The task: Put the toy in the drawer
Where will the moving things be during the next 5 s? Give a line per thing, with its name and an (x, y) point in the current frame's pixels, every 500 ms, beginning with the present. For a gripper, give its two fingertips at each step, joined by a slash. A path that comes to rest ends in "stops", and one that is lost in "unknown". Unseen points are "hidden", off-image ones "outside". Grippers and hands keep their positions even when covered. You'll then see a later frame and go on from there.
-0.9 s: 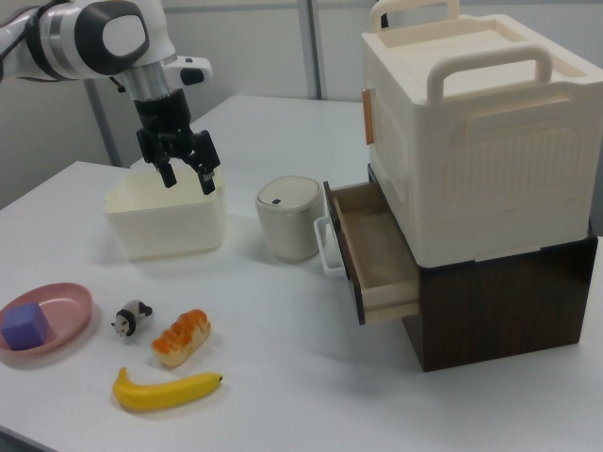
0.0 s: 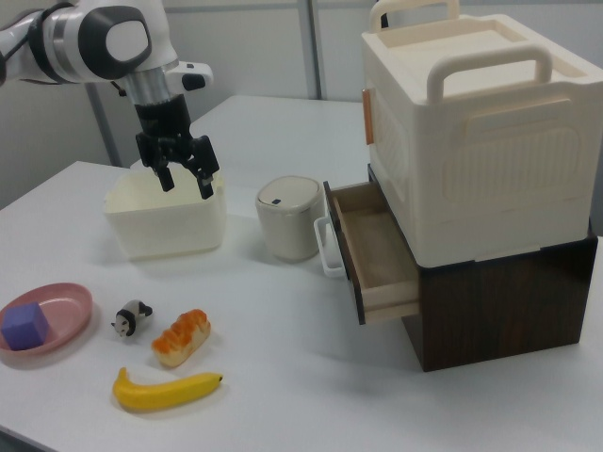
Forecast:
black and white panda toy: (132, 317) (132, 317) (132, 317) (132, 317) (132, 317) (132, 317) (133, 313) (147, 299) (200, 262) (252, 224) (302, 216)
black robot gripper: (168, 190)/(207, 198) (151, 226)/(191, 234) (135, 263)/(174, 270) (125, 285)/(164, 293) (120, 297)/(158, 304) (117, 308)/(148, 314) (120, 309)/(141, 313) (137, 296)/(151, 299) (190, 259)/(204, 262) (242, 222)/(258, 224) (288, 205)/(308, 204)

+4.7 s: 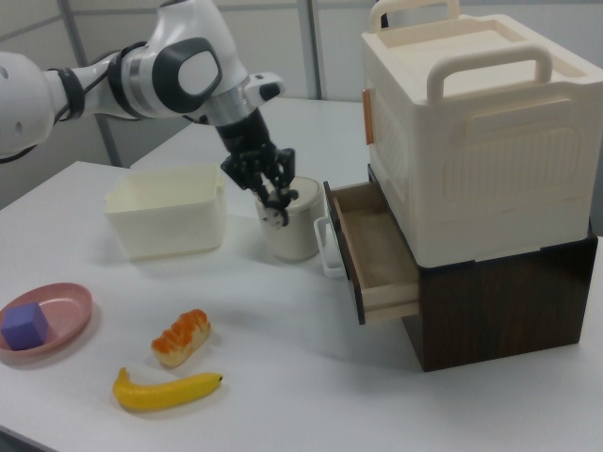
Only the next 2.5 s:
black and white panda toy: (278, 206) (325, 225) (366, 241) (364, 229) (364, 224) (364, 224)
black robot gripper: (268, 204)/(284, 206) (307, 206)/(330, 203) (334, 206)/(365, 199) (278, 191)/(316, 192) (227, 182)/(266, 187) (186, 177)/(221, 185)

